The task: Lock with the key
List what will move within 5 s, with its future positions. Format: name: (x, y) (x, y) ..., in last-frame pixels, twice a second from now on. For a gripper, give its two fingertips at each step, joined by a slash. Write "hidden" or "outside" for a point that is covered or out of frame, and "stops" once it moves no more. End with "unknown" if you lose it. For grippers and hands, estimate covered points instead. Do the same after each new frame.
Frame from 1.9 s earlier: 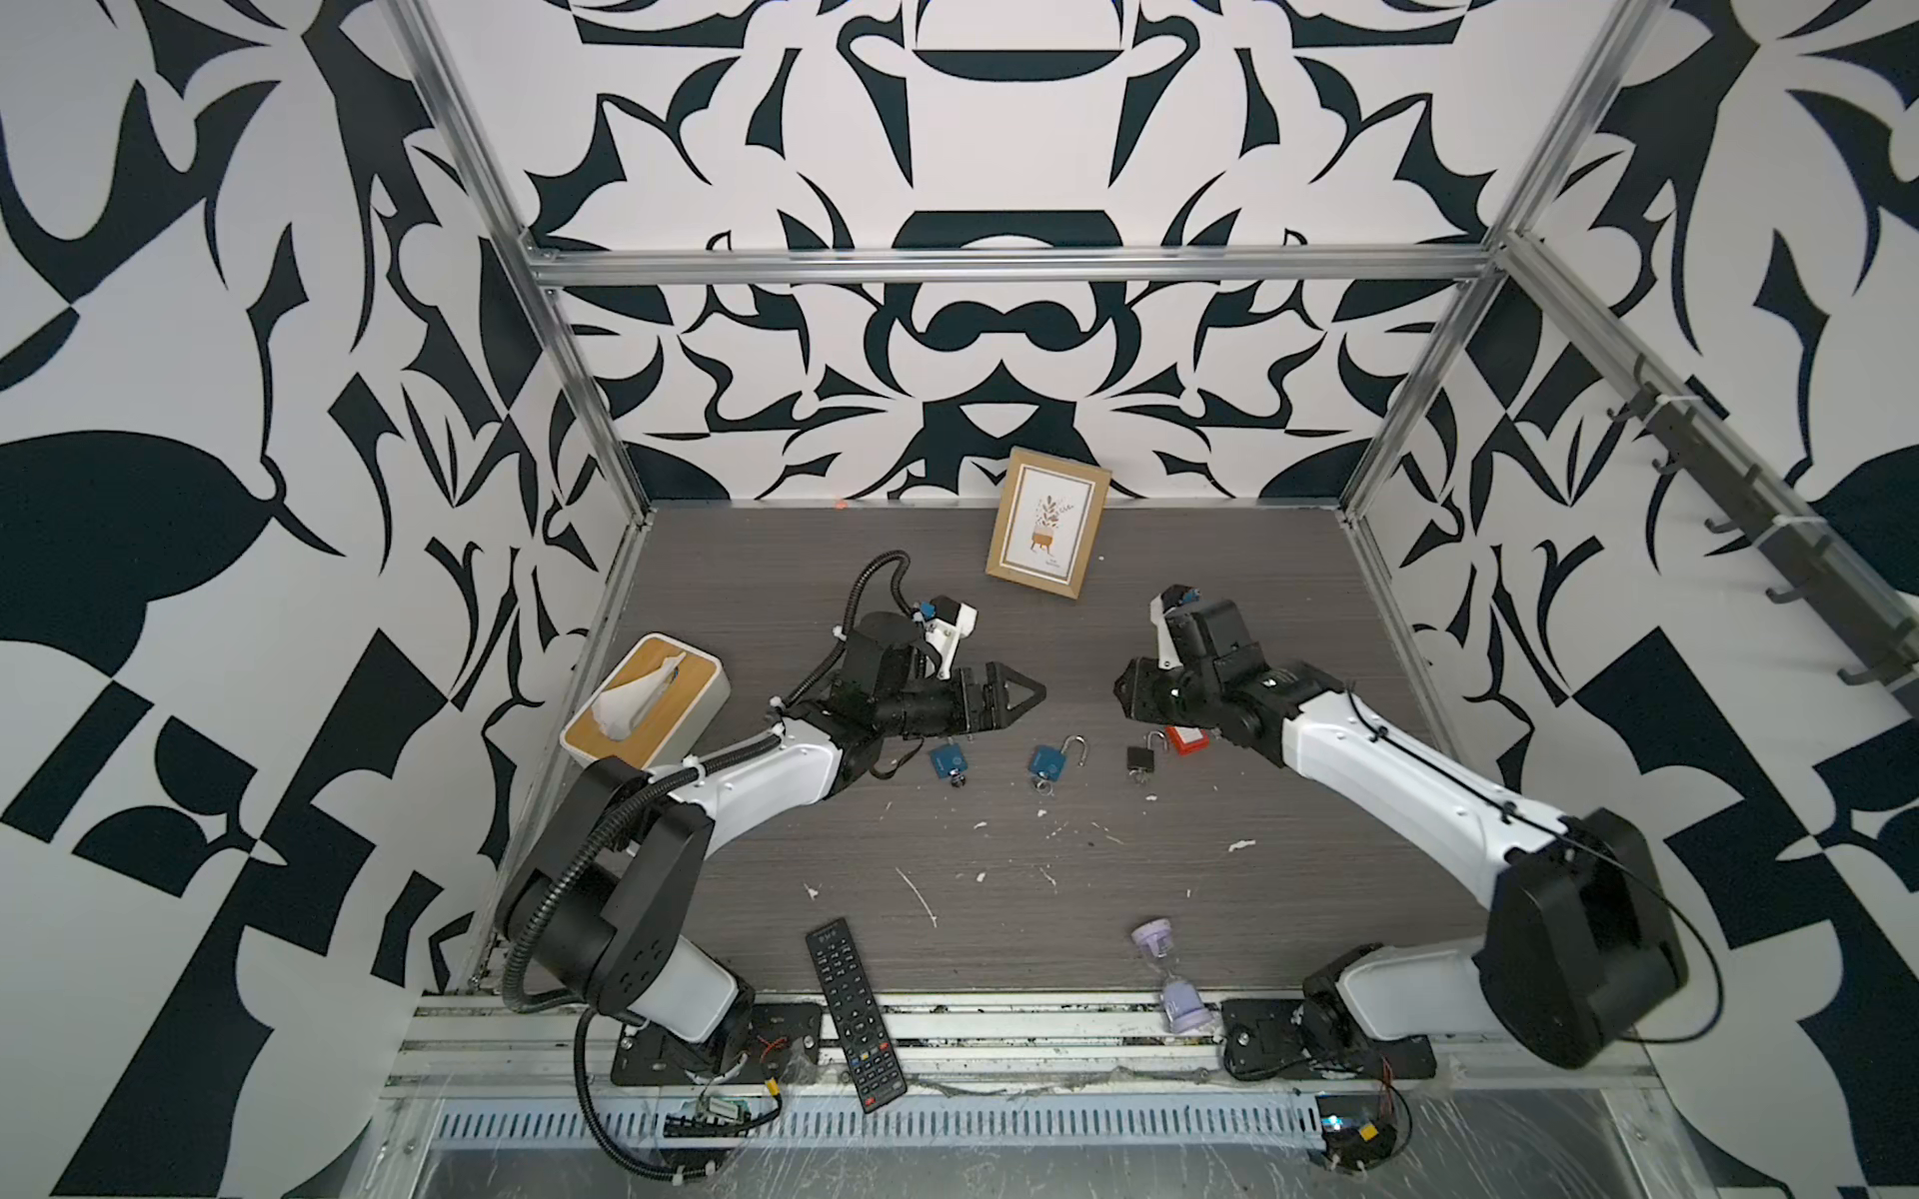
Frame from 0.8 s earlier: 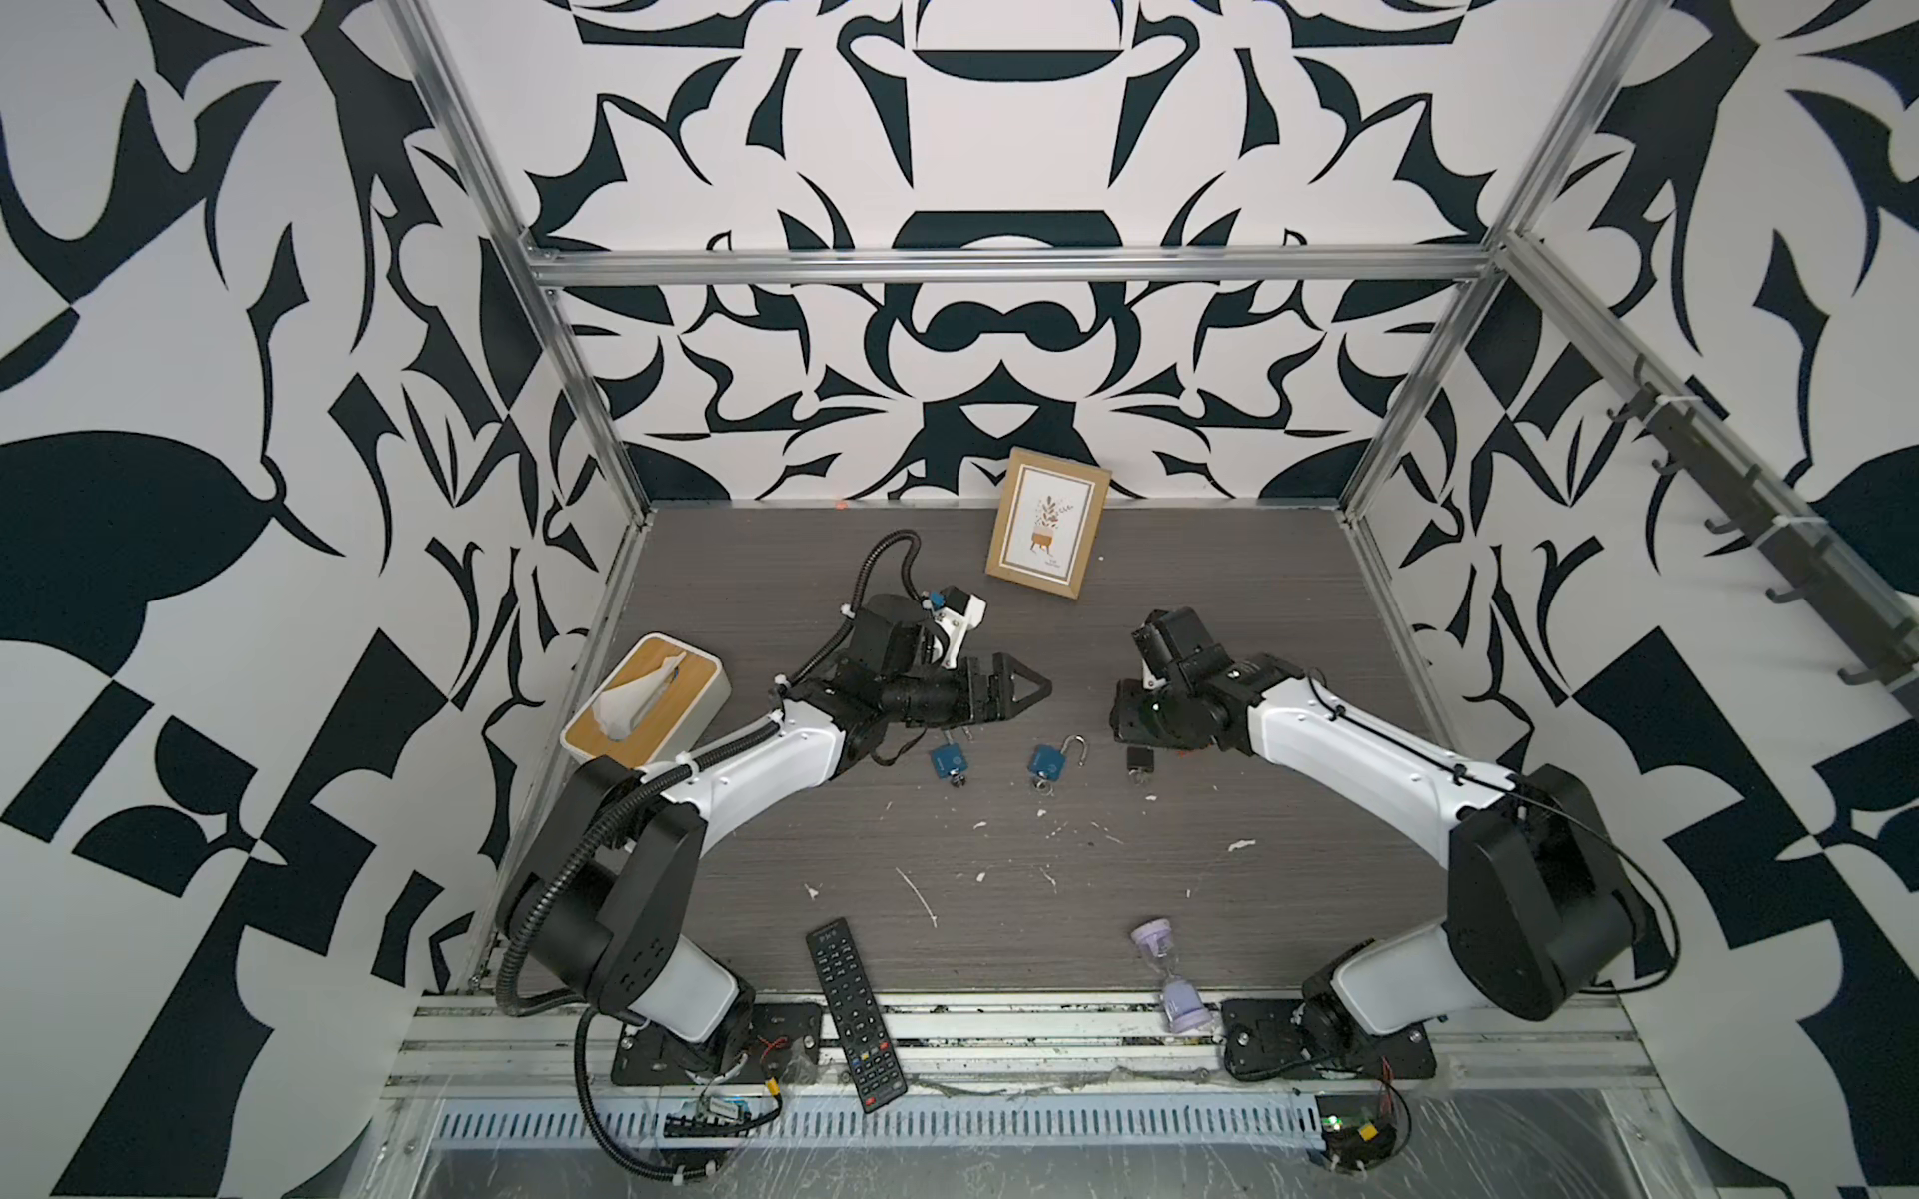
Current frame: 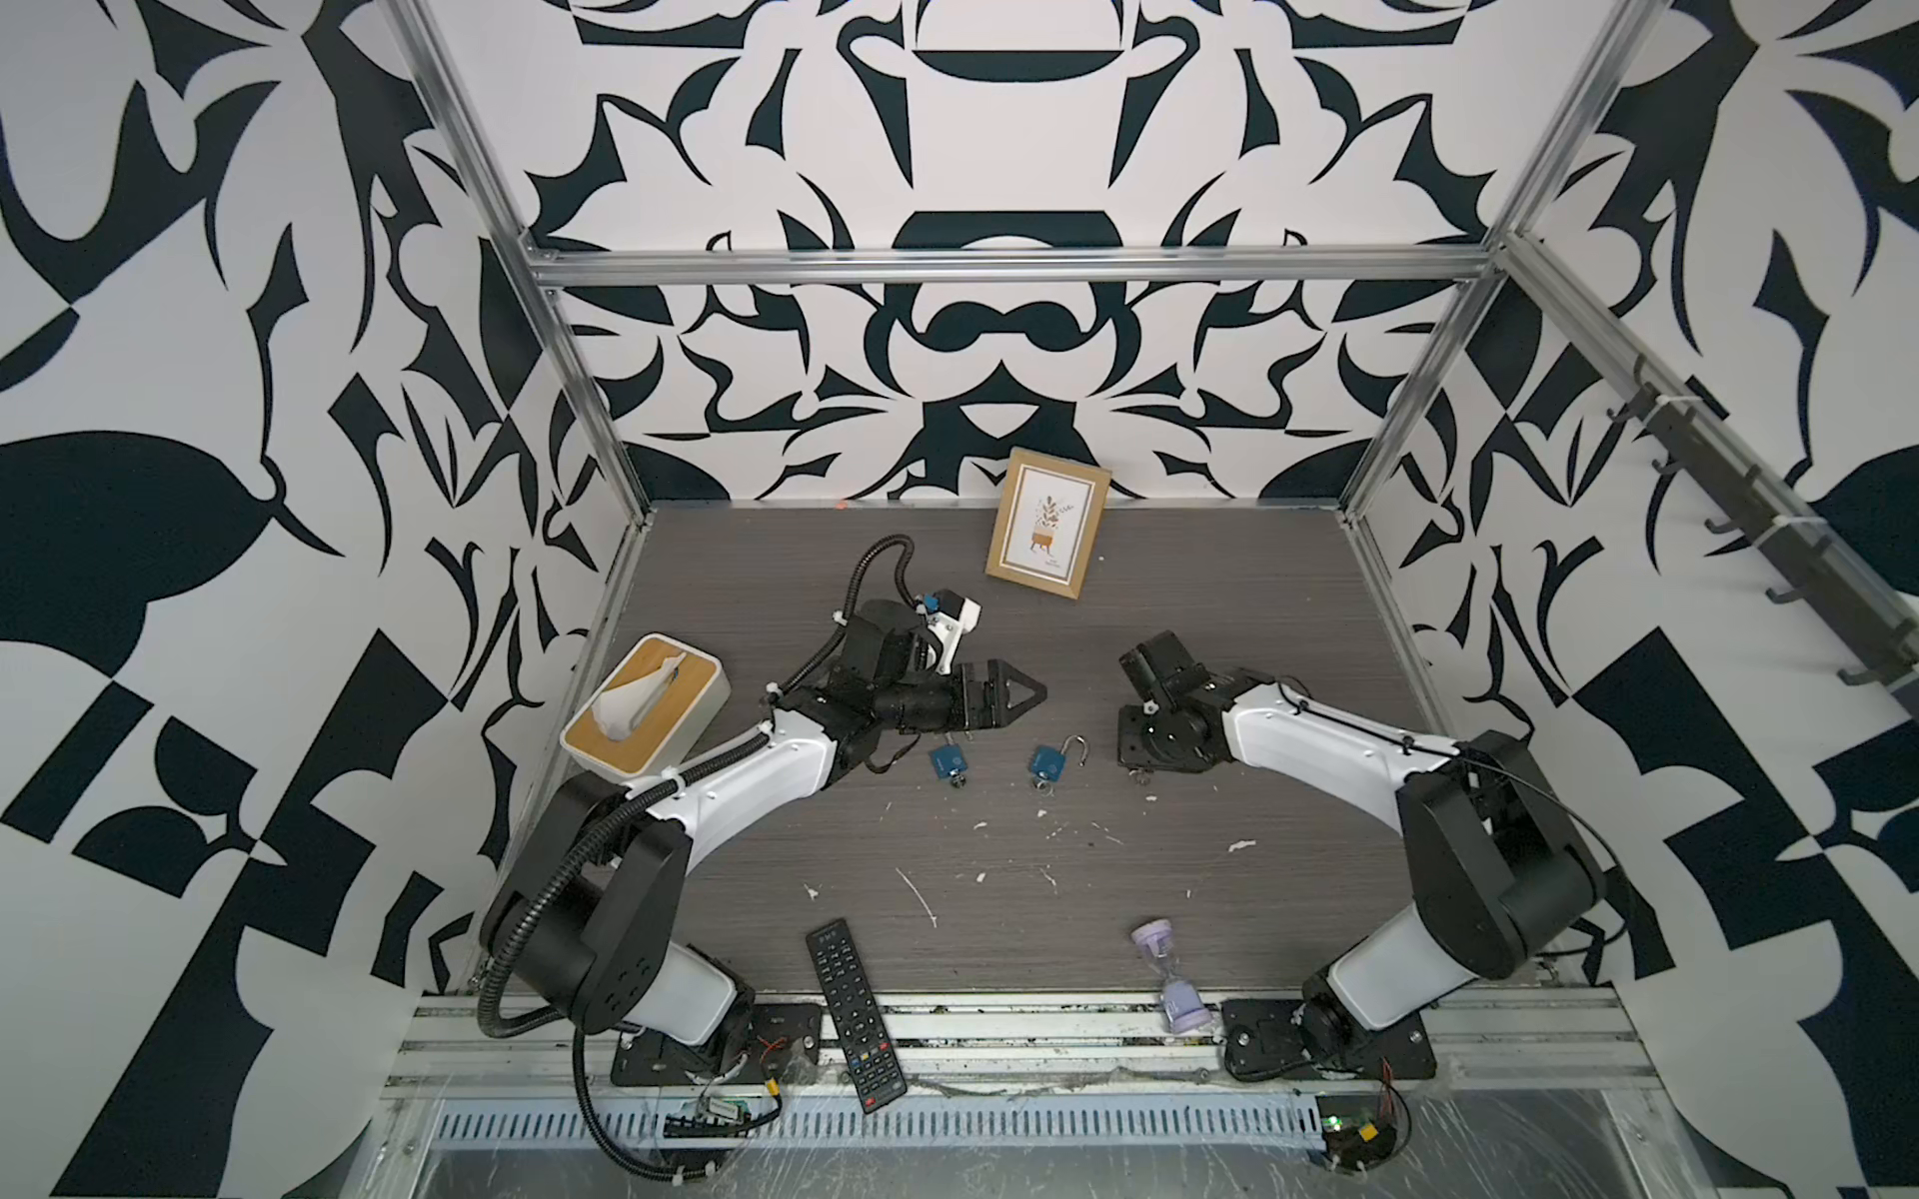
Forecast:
robot's left gripper: (998, 702)/(1046, 695) (1000, 703)/(1047, 697) (1000, 705)/(1048, 698) (1002, 705)/(1049, 699) (967, 701)/(1011, 690) (961, 701)/(995, 689) (985, 725)/(1012, 715) (1005, 735)/(1026, 727) (1023, 735)/(1034, 731) (1033, 738)/(1037, 736) (1035, 717)/(1036, 716)
robot's right gripper: (1124, 747)/(1162, 751) (1126, 757)/(1159, 761) (1128, 759)/(1157, 762) (1127, 756)/(1151, 758) (1126, 759)/(1148, 757) (1040, 790)/(1057, 776) (1019, 780)/(1033, 763) (1018, 772)/(1033, 754) (1021, 771)/(1036, 753) (1017, 773)/(1033, 755) (1007, 751)/(1043, 723)

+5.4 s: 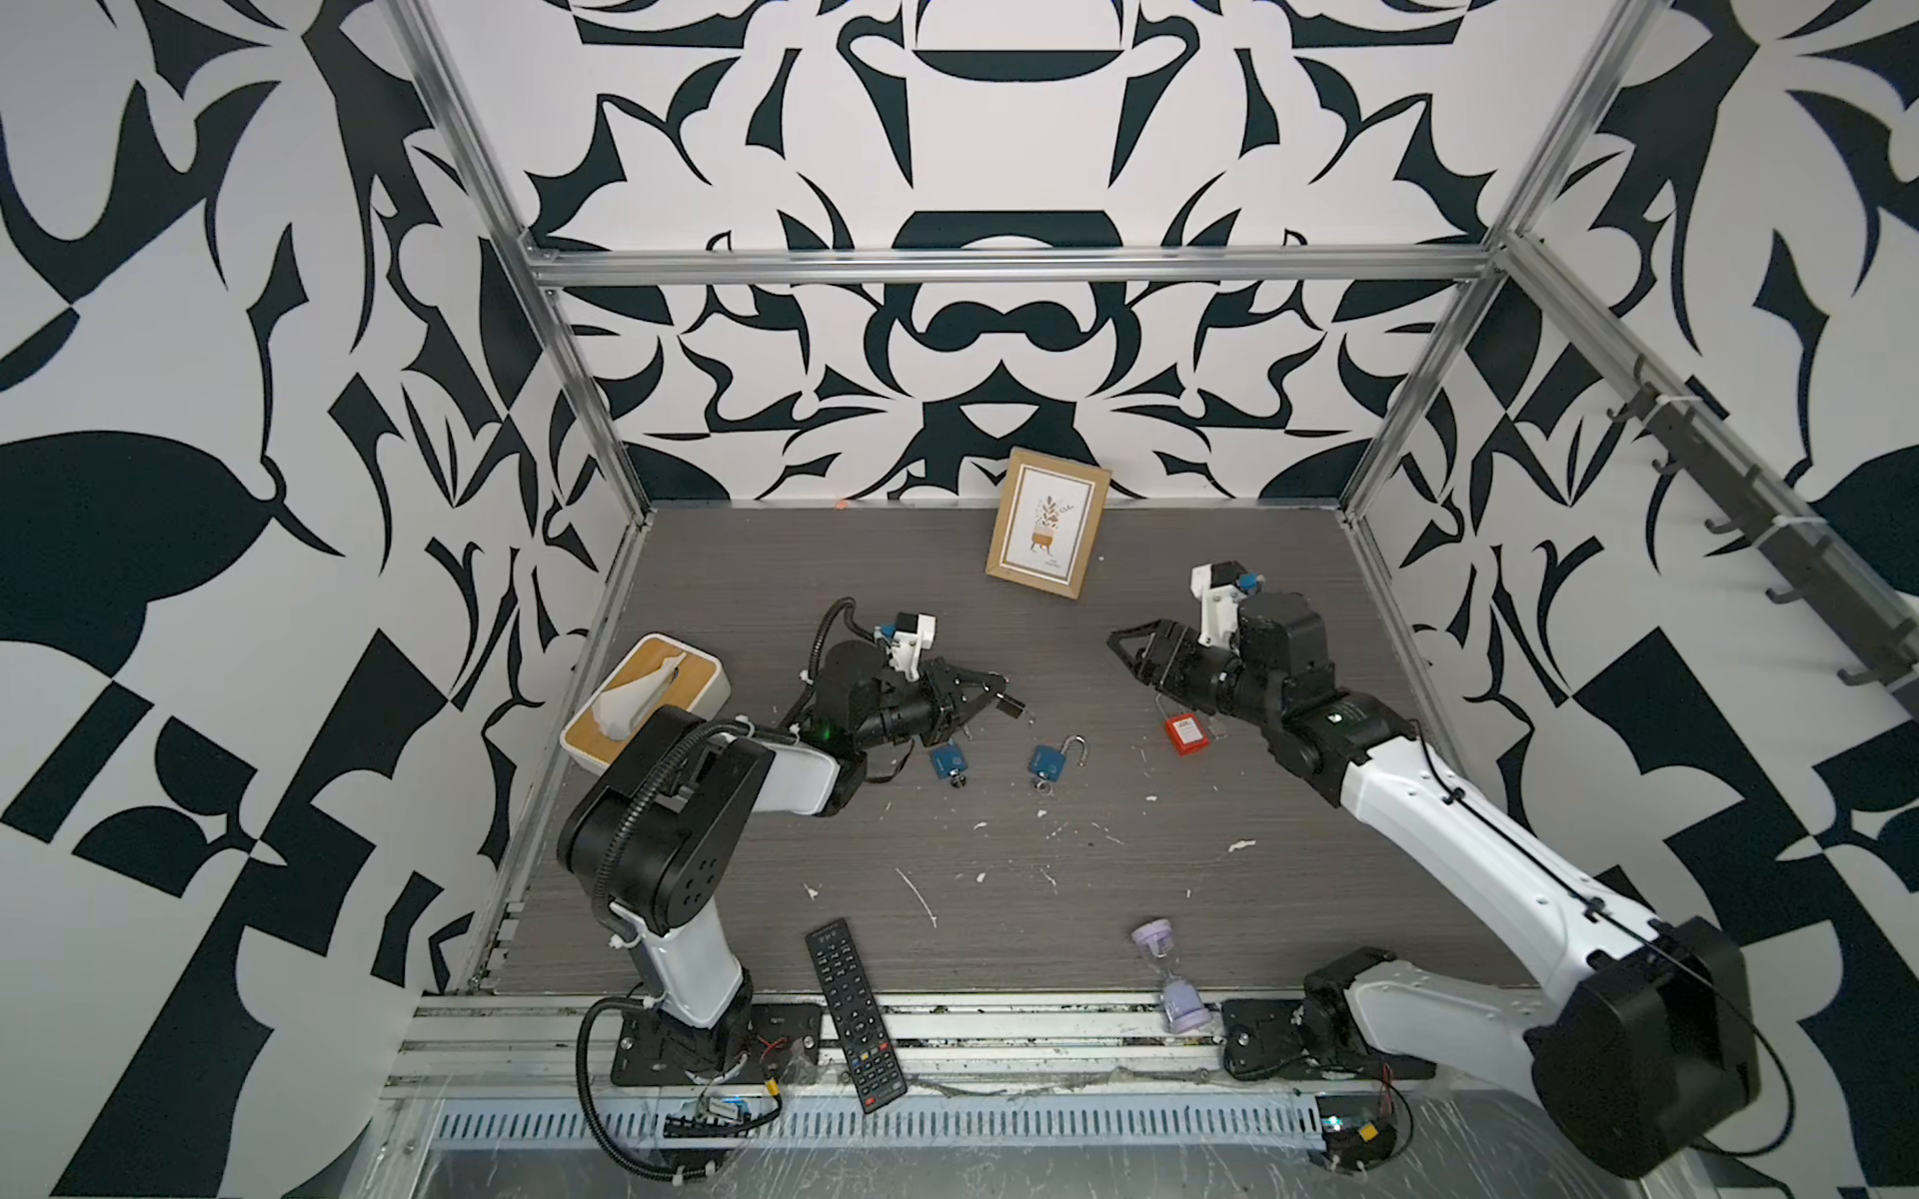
small black padlock: (1004, 701) (1003, 686) (1003, 680) (1002, 677) (1004, 675) (1002, 674) (1002, 674) (1002, 674) (1002, 675) (1002, 670) (993, 632)
small silver key: (1026, 713) (1027, 696) (1026, 689) (1023, 684) (1020, 681) (1017, 680) (1018, 683) (1019, 686) (1019, 690) (1028, 685) (1073, 650)
robot's left gripper: (1004, 685)/(1005, 684) (1000, 669)/(1001, 667) (1004, 667)/(1004, 665) (1009, 666)/(1009, 664) (1012, 667)/(1012, 665) (1014, 669)/(1014, 667) (1016, 671)/(1016, 669) (1017, 671)/(1017, 669) (1019, 674)/(1019, 672) (1019, 676)/(1019, 670) (1000, 646)/(1006, 630)
robot's right gripper: (1106, 640)/(1132, 655) (1081, 683)/(1099, 676) (1035, 689)/(1052, 670) (1024, 690)/(1037, 675) (1016, 685)/(1026, 674) (1013, 690)/(1022, 679) (1015, 692)/(1022, 684) (1015, 697)/(1025, 687) (1017, 697)/(1025, 689) (1020, 696)/(1024, 692) (1079, 666)/(1083, 668)

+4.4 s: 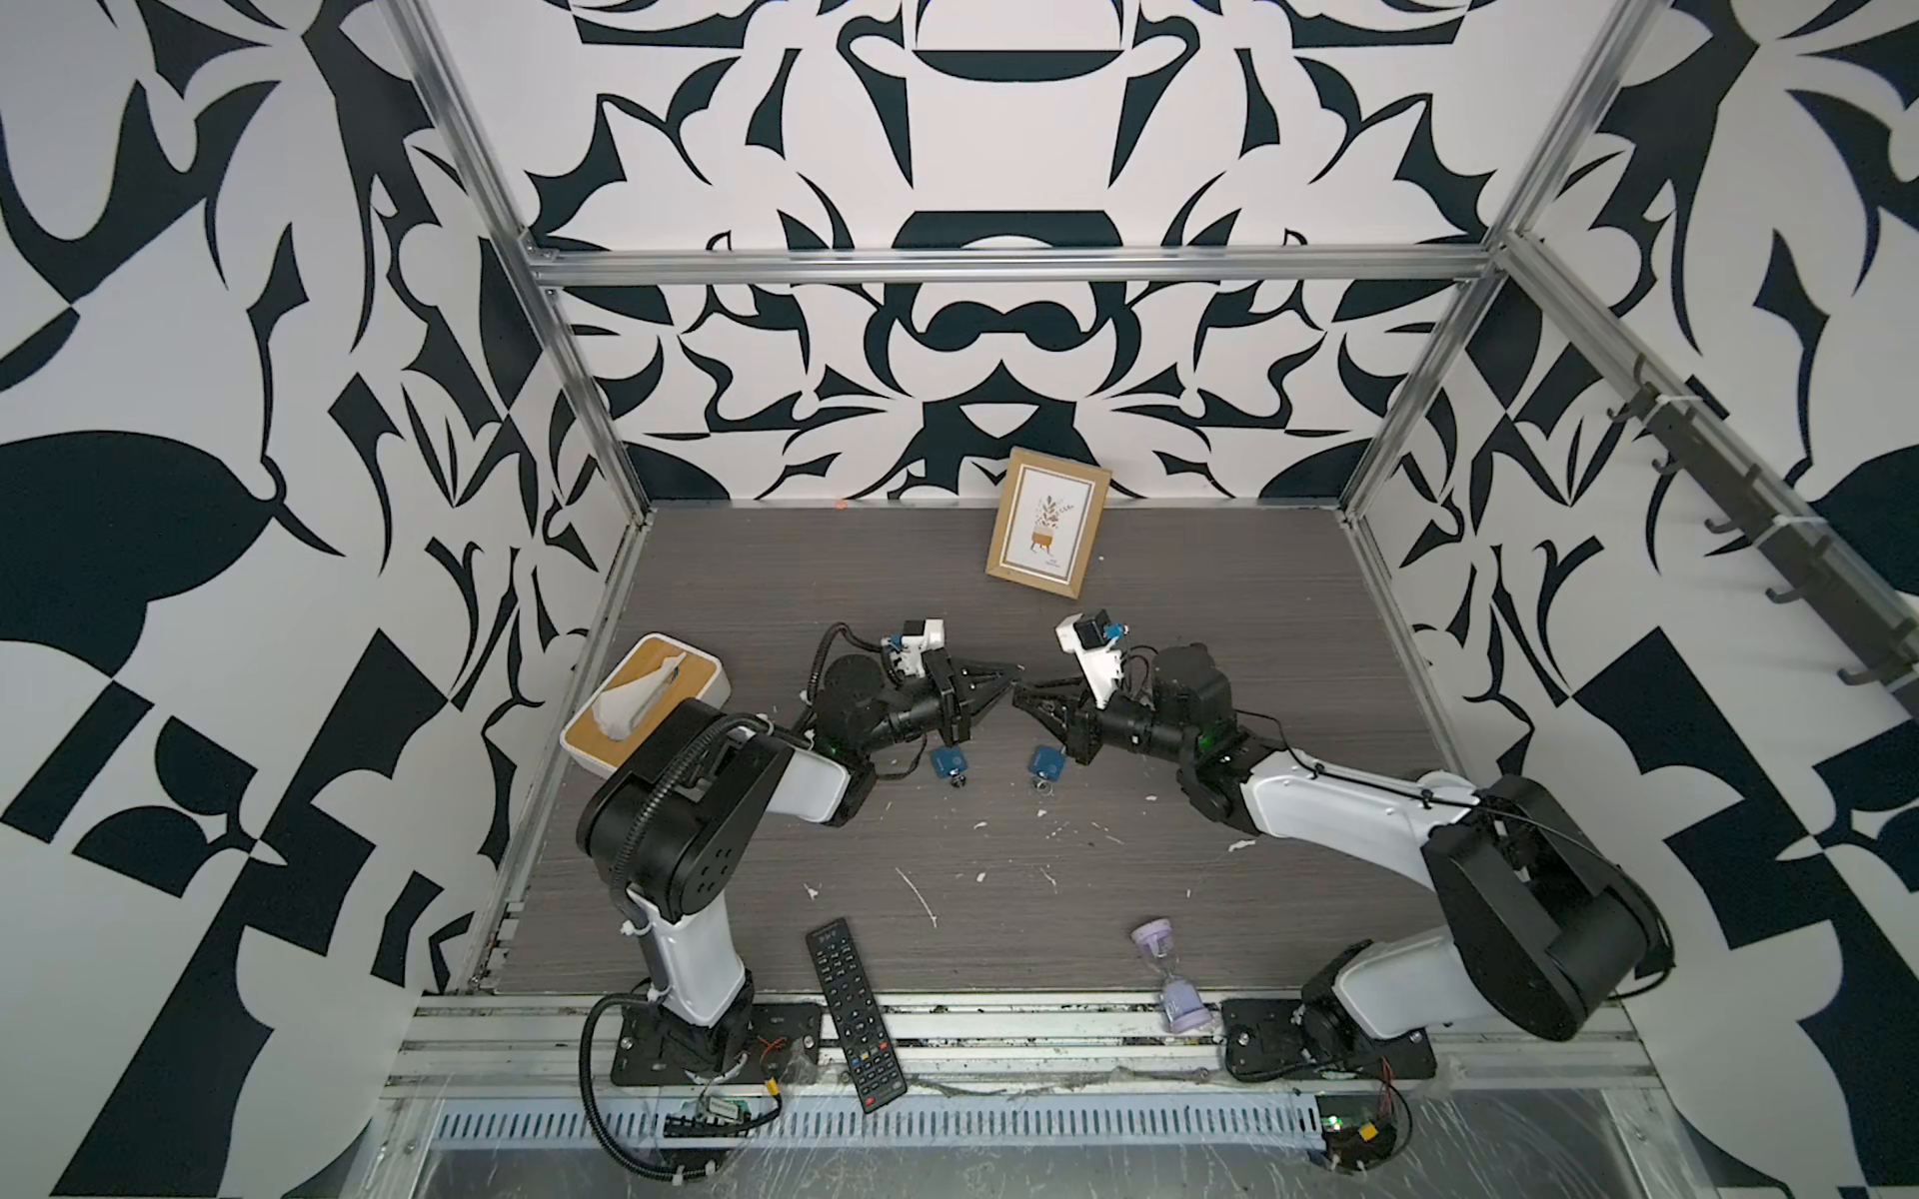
small black padlock: (1004, 677) (994, 640) (1024, 652) (1035, 658) (1037, 662) (1037, 667) (1031, 671) stops
small silver key: (1019, 692) (1064, 657) (1059, 662) (1056, 668) (1050, 673) (1052, 682) (1050, 686) (1050, 683) stops
robot's left gripper: (1019, 674)/(1019, 671) (1001, 655)/(1005, 633) (1031, 647)/(1033, 644) (1041, 652)/(1043, 651) (1050, 653)/(1052, 652) (1052, 665)/(1054, 663) (1054, 668)/(1054, 668) (1052, 665)/(1052, 664) stops
robot's right gripper: (1019, 696)/(1023, 691) (1069, 672)/(1073, 672) stops

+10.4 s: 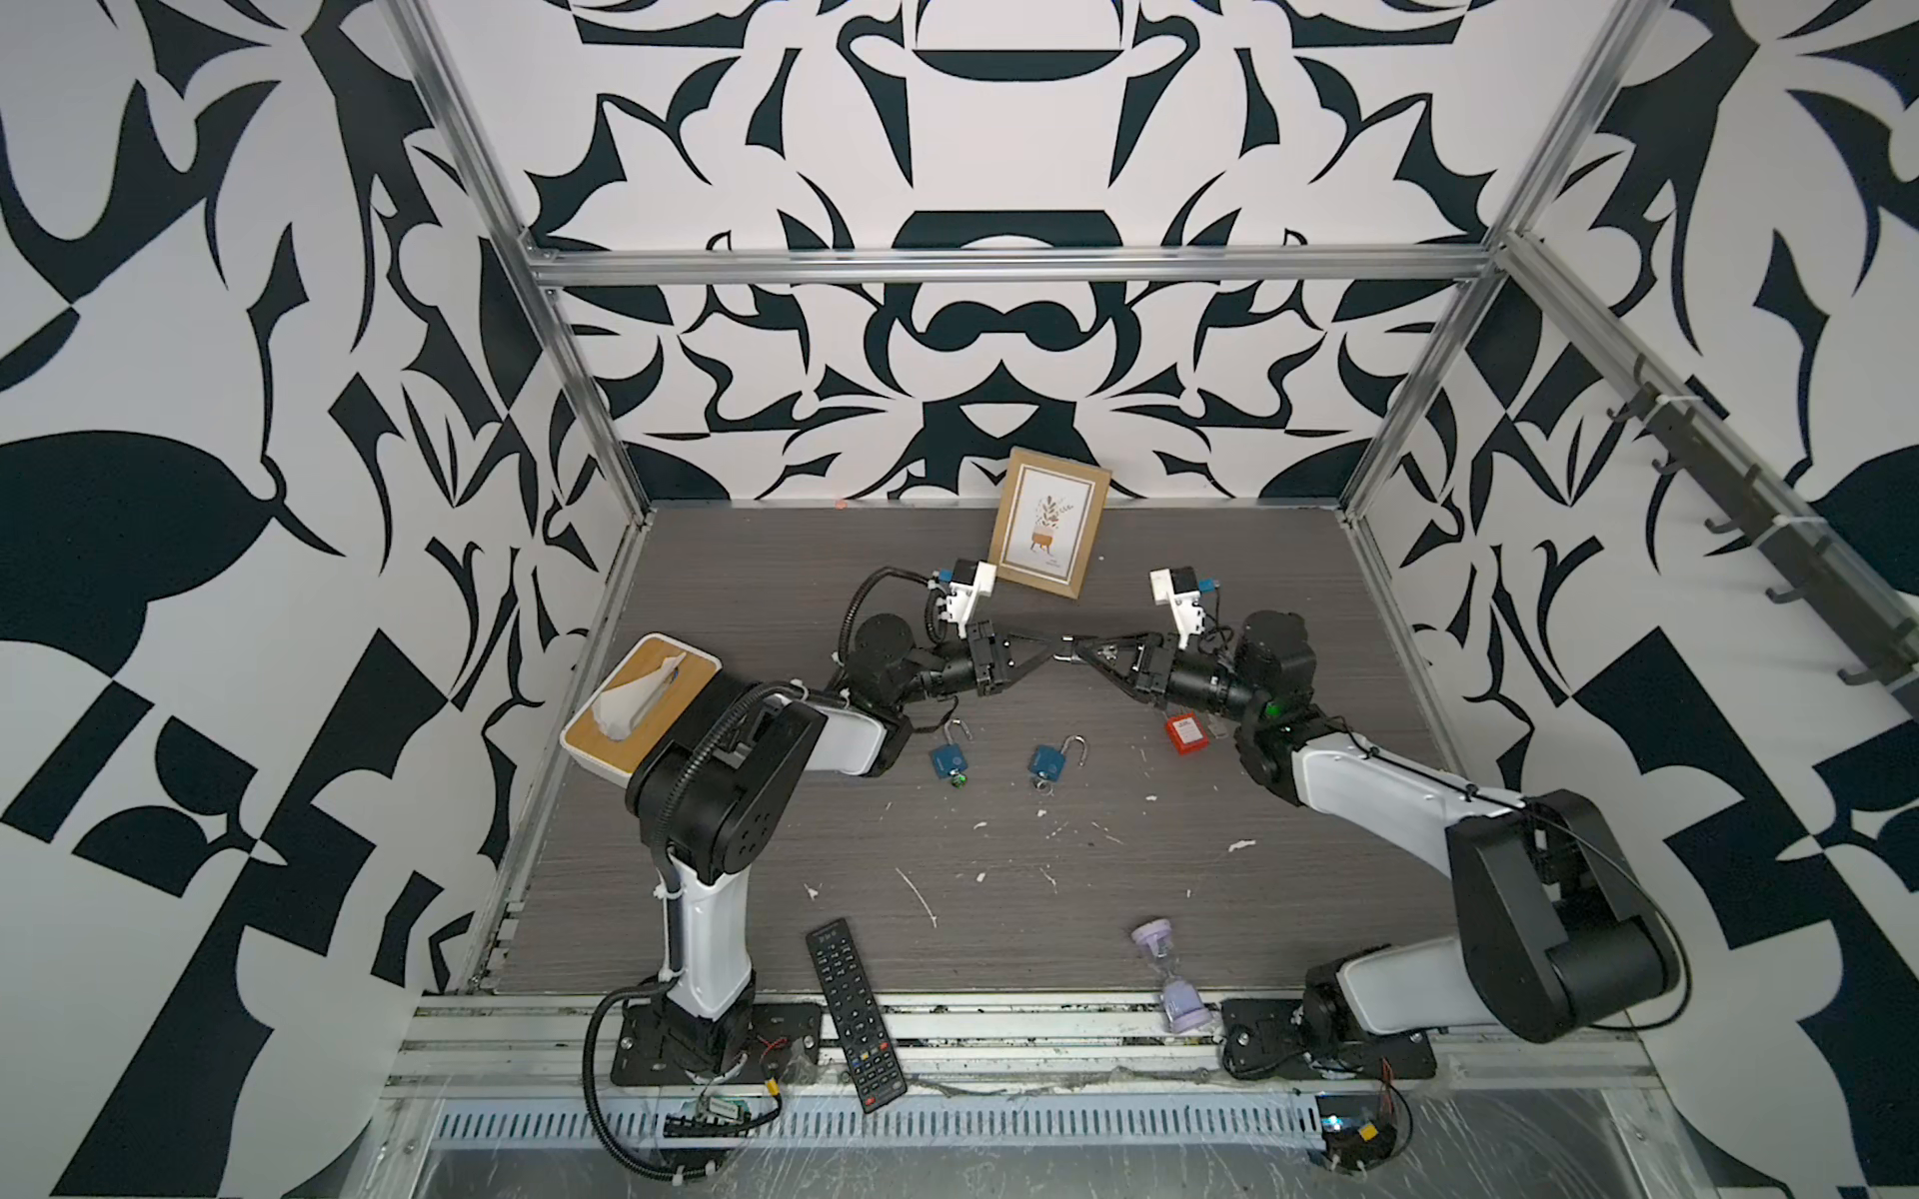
small black padlock: (1035, 653) (1031, 635) (1027, 635) (1022, 637) (1033, 653) (1050, 674) (1050, 674) (1050, 674) (1056, 676) stops
small silver key: (1064, 647) (1059, 632) (1052, 630) (1045, 632) (1055, 650) (1074, 671) (1076, 671) (1076, 671) (1080, 673) stops
robot's right gripper: (1074, 650)/(1075, 653) (1060, 631)/(1061, 634) (1053, 633)/(1055, 636) (1034, 627)/(1036, 630) (1059, 642)/(1061, 645) (1068, 651)/(1072, 658) (1086, 665)/(1092, 676) stops

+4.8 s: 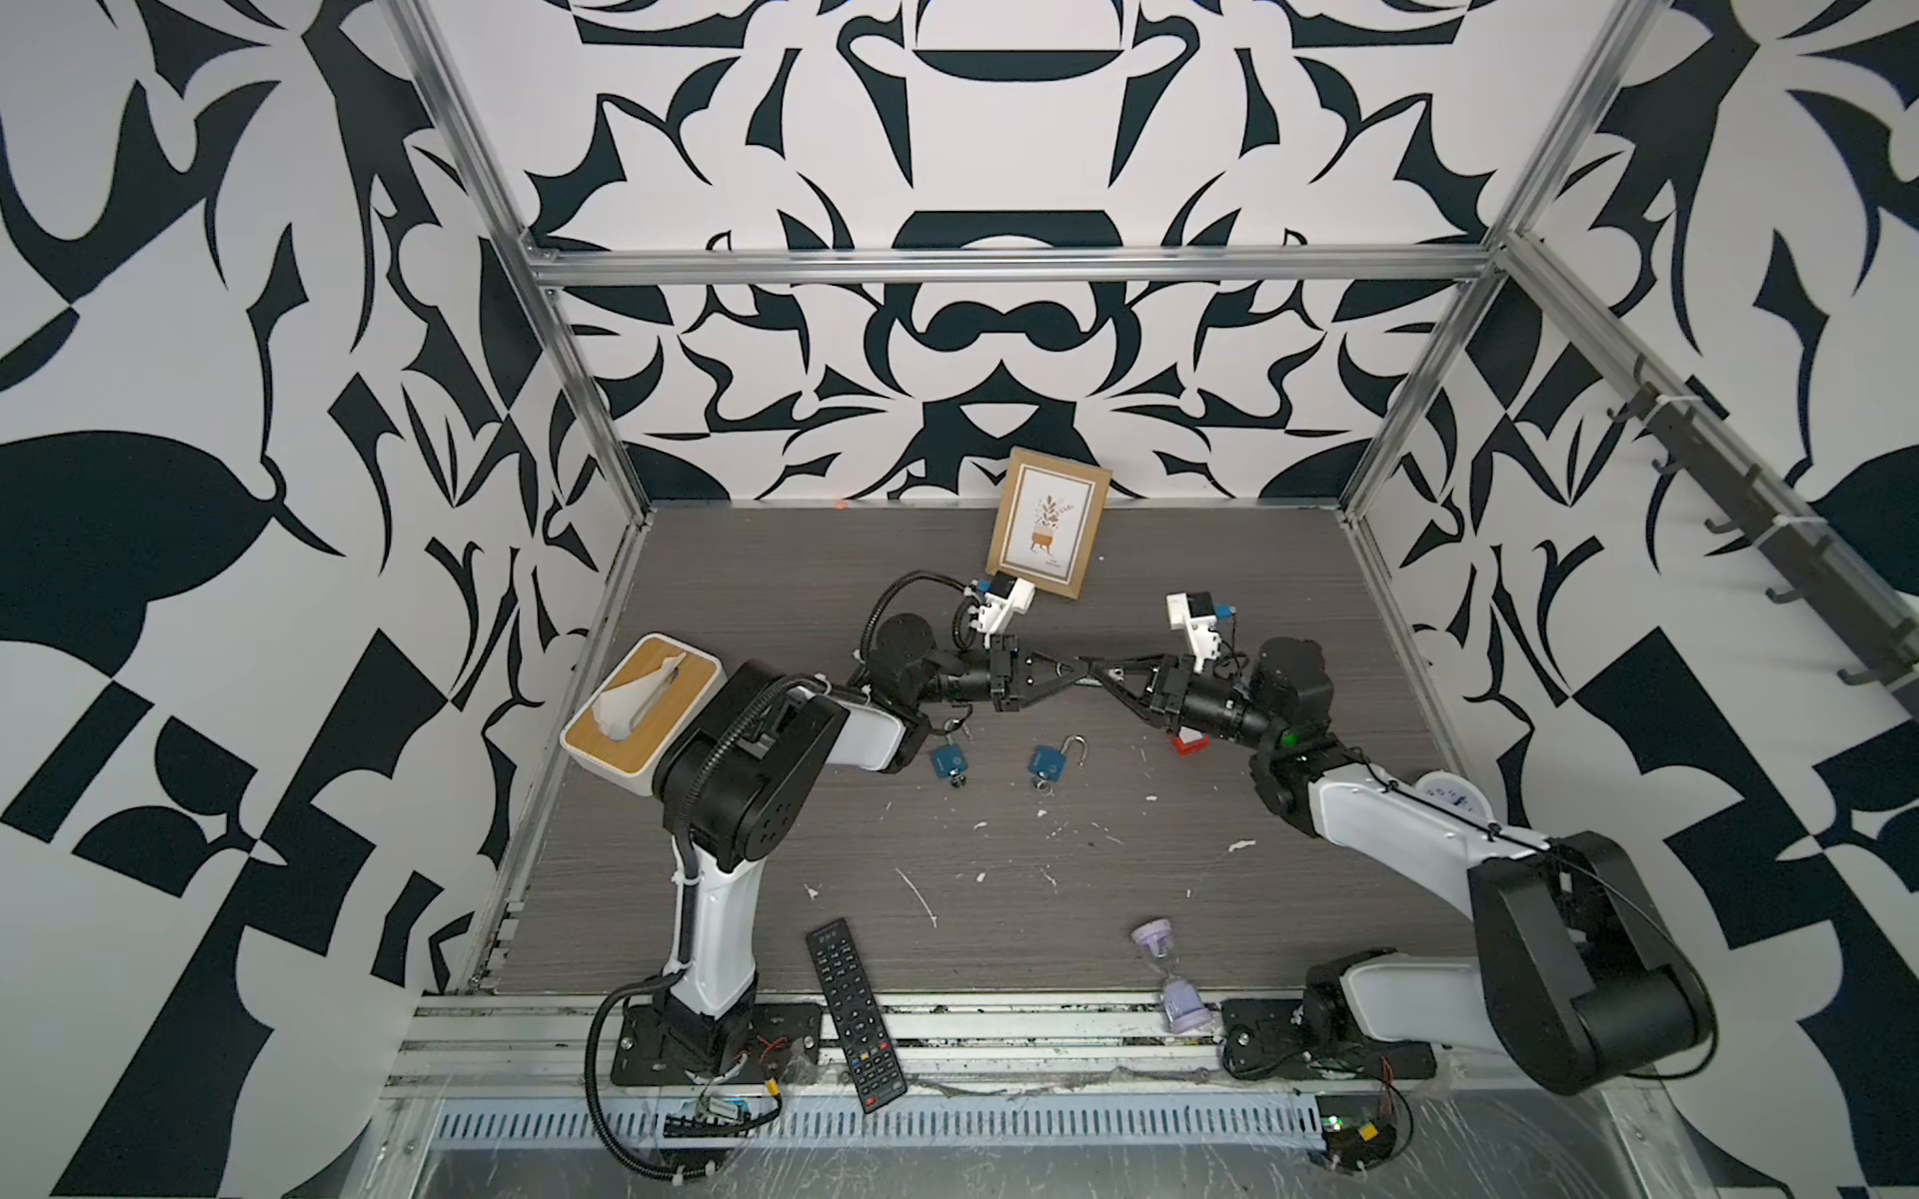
small black padlock: (1068, 674) (1070, 677) (1070, 677) (1074, 679) (1077, 680) (1078, 680) (1079, 682) (1081, 680) (1086, 685) (1092, 693) (1100, 698)
small silver key: (1088, 674) (1103, 680) (1103, 680) (1103, 682) (1104, 683) (1107, 683) (1123, 686) (1147, 712) (1148, 733) stops
robot's right gripper: (1091, 670)/(1092, 672) (1120, 671)/(1125, 679) (1121, 679)/(1124, 683) (1114, 676)/(1116, 679) (1108, 677)/(1109, 679) (1108, 677)/(1108, 677) (1126, 677)/(1126, 677) (1161, 710)/(1161, 710) (1163, 732)/(1163, 732) (1150, 735)/(1150, 735) (1160, 727)/(1167, 737)

